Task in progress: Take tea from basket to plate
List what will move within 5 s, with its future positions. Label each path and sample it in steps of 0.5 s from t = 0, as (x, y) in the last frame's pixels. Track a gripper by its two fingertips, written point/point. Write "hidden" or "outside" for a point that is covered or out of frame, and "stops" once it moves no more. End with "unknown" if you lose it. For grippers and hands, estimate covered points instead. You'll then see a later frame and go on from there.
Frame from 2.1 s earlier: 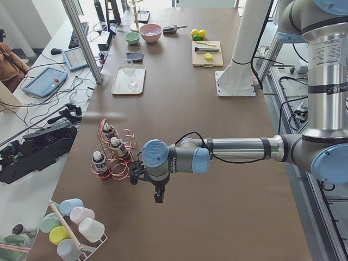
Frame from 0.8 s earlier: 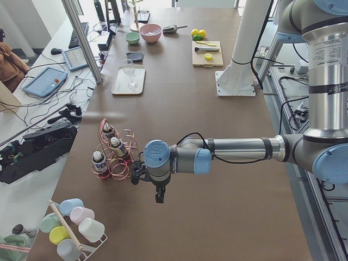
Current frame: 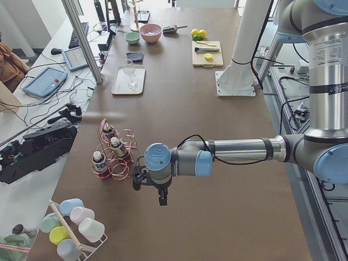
copper wire basket: (114, 152) (114, 152) (114, 152) (114, 152) (114, 152) (114, 152) (114, 152) (114, 152) (116, 150) (121, 139) (138, 122)
tea bottle with white cap: (110, 136) (110, 136) (110, 136) (110, 136) (110, 136) (110, 136) (110, 136) (110, 136) (111, 133) (115, 121) (131, 106)
tea bottle with white cap: (120, 150) (120, 150) (120, 150) (120, 150) (120, 150) (120, 150) (120, 150) (120, 150) (121, 147) (128, 134) (144, 117)
tea bottle with white cap: (101, 165) (101, 165) (101, 165) (101, 165) (101, 165) (101, 165) (101, 165) (101, 165) (102, 162) (110, 150) (127, 132)
robot's left gripper: (164, 200)/(164, 180) (159, 192)/(150, 175) (144, 171)/(127, 162) (122, 145)/(102, 142) (115, 133)/(95, 132) (115, 130)/(95, 129) (114, 132)/(94, 130) (114, 133)/(97, 131) (109, 132)/(103, 131) (111, 119)/(106, 119) (135, 85)/(130, 85)
robot's right gripper: (173, 6)/(169, 3) (171, 14)/(162, 13) (166, 23)/(155, 23) (167, 32)/(156, 32) (169, 37)/(157, 36) (170, 37)/(158, 37) (170, 34)/(159, 34) (168, 32)/(157, 31) stops

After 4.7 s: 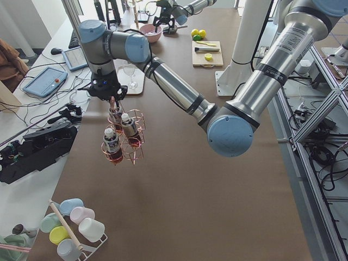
copper wire basket: (123, 135) (146, 114) (169, 94) (185, 79) (184, 77) (183, 76) stops
tea bottle with white cap: (116, 117) (139, 99) (162, 80) (177, 67) (176, 66) (175, 65) stops
tea bottle with white cap: (130, 129) (153, 109) (175, 89) (190, 74) (189, 72) stops
tea bottle with white cap: (113, 145) (137, 124) (160, 103) (176, 87) (175, 85) (174, 83) (176, 82) (177, 81) (176, 81) stops
robot's left gripper: (119, 105)/(114, 105) (144, 77)/(140, 77) (172, 62)/(169, 63) (182, 53)/(179, 53) (181, 51)/(177, 51) (178, 50)/(175, 51) (179, 51)/(175, 51) (182, 52)/(179, 53) stops

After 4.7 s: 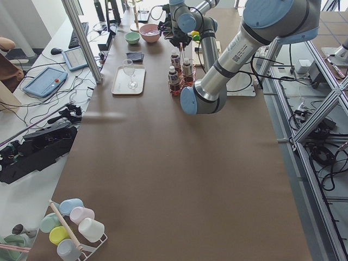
robot's right gripper: (172, 37)/(160, 35) (174, 37)/(162, 36) (180, 42)/(168, 42) (183, 49)/(171, 48) (183, 52)/(171, 51) (183, 53)/(171, 52) (182, 54)/(171, 53) (180, 54)/(171, 54) (179, 54)/(170, 53) (177, 55)/(169, 54) (175, 55)/(171, 54)

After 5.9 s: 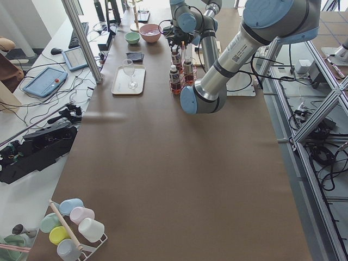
copper wire basket: (183, 73) (182, 72) (182, 71) (181, 71) (167, 82) (154, 92) (140, 111) (127, 130) (116, 151) (111, 161) (107, 166)
tea bottle with white cap: (176, 60) (170, 50) (164, 41) (157, 32) (144, 39) (131, 45) hidden hidden (132, 61) stops
tea bottle with white cap: (188, 70) (188, 69) (187, 68) (186, 68) (173, 79) (159, 89) (146, 107) (133, 126) (121, 146) (116, 157) (113, 162)
tea bottle with white cap: (175, 79) (175, 78) (174, 78) (173, 78) (157, 89) (141, 100) (126, 120) (111, 141) (98, 162) (93, 173) (90, 179)
robot's left gripper: (185, 49)/(182, 49) (185, 49)/(182, 49) (185, 49)/(182, 49) (183, 48)/(180, 48) (169, 52)/(166, 52) (152, 66)/(148, 66) (132, 87)/(127, 86) (115, 105)/(110, 105) (104, 129)/(99, 129) (98, 143)/(93, 143) (93, 148)/(89, 148)
robot's right gripper: (175, 51)/(171, 51) (172, 42)/(167, 42) (167, 27)/(163, 27) (154, 20)/(150, 19) (133, 23)/(129, 21) (125, 34)/(123, 32) (127, 46)/(125, 43) (127, 48)/(125, 46) (128, 50)/(126, 47) stops

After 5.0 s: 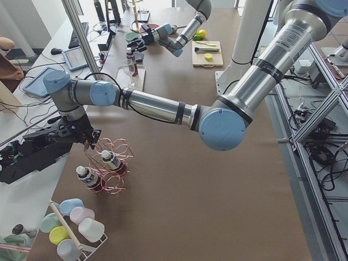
robot's left gripper: (94, 148)/(89, 148) (97, 148)/(84, 147) (107, 147)/(86, 144) (133, 147)/(114, 137) (152, 153)/(141, 138) (161, 169)/(155, 153) (160, 167)/(157, 151) (161, 170)/(159, 153) (159, 175)/(157, 158) (158, 173)/(156, 157) (157, 171)/(156, 155)
robot's right gripper: (130, 51)/(126, 46) (130, 48)/(125, 41) (131, 44)/(124, 38) (134, 43)/(126, 39) (139, 41)/(133, 38) (145, 38)/(143, 36) (149, 31)/(151, 29) (159, 21)/(162, 18) (168, 14)/(170, 9) (172, 9)/(174, 4) (173, 8)/(174, 3)

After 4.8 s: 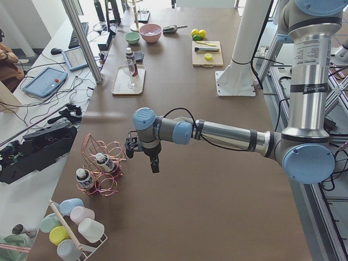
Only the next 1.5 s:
robot's left gripper: (157, 172)/(156, 155) (159, 176)/(159, 159) (162, 182)/(163, 164) (165, 182)/(165, 163)

